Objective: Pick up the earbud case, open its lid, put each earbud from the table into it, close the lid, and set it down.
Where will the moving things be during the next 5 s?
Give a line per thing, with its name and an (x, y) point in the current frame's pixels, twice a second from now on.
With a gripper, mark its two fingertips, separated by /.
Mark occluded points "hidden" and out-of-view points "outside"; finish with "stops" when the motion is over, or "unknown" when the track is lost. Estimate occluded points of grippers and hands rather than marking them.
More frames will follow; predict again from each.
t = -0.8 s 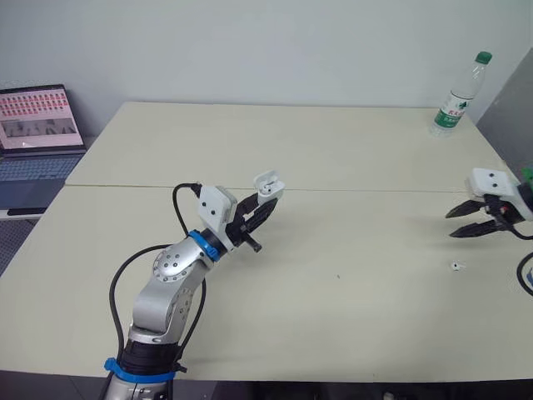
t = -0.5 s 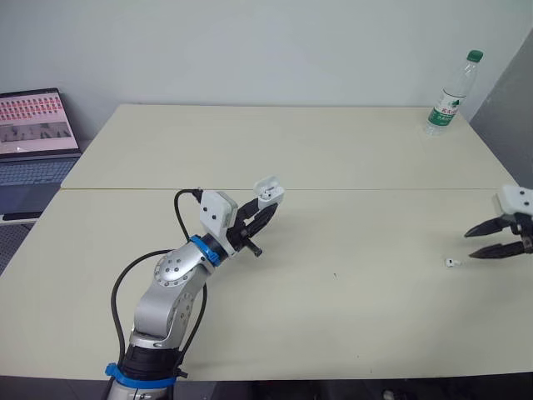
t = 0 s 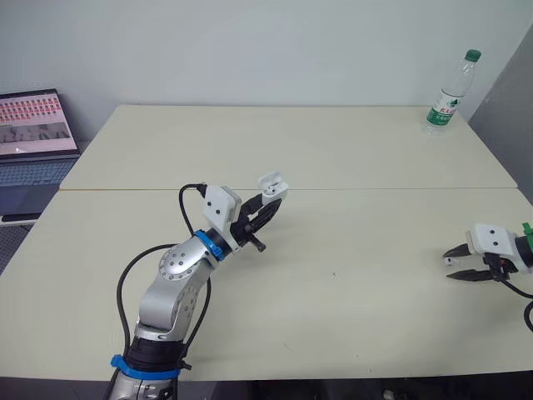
white earbud: (451, 262) (451, 261) (451, 261) (476, 269) (499, 279) (499, 281) (501, 283) (504, 285) (505, 286) (430, 237) (310, 162)
right gripper: (442, 256)/(446, 276) (443, 256)/(446, 272) (444, 256)/(446, 267) (469, 265)/(472, 274) (494, 275)/(497, 284) (492, 274)/(495, 287) (492, 273)/(495, 291) (495, 274)/(499, 295) (499, 279)/(502, 294) (428, 233)/(426, 242) (311, 158)/(305, 167)

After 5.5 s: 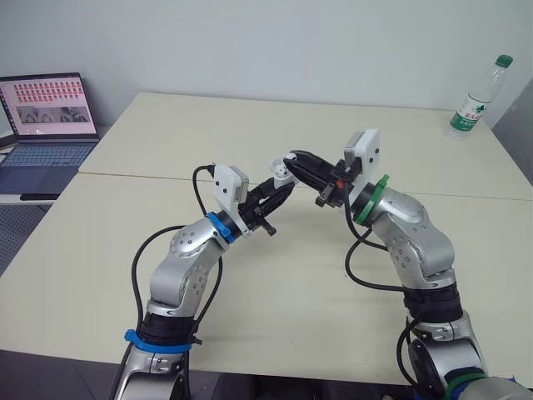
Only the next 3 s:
white earbud case: (283, 173) (286, 173) (285, 174) (296, 187) (300, 202) (299, 217) (298, 233)
white earbud: (291, 156) (297, 161) (291, 173) (303, 186) hidden hidden hidden
left gripper: (283, 177)/(295, 183) (285, 178)/(296, 185) (283, 180)/(295, 188) (294, 192)/(303, 201) (300, 206)/(307, 215) (302, 221)/(309, 228) (305, 236)/(310, 241)
right gripper: (291, 152)/(283, 160) (297, 156)/(290, 163) (302, 157)/(289, 173) (301, 163)/(296, 170) (309, 177)/(306, 187) (323, 195)/(319, 218) (337, 214)/(331, 249)

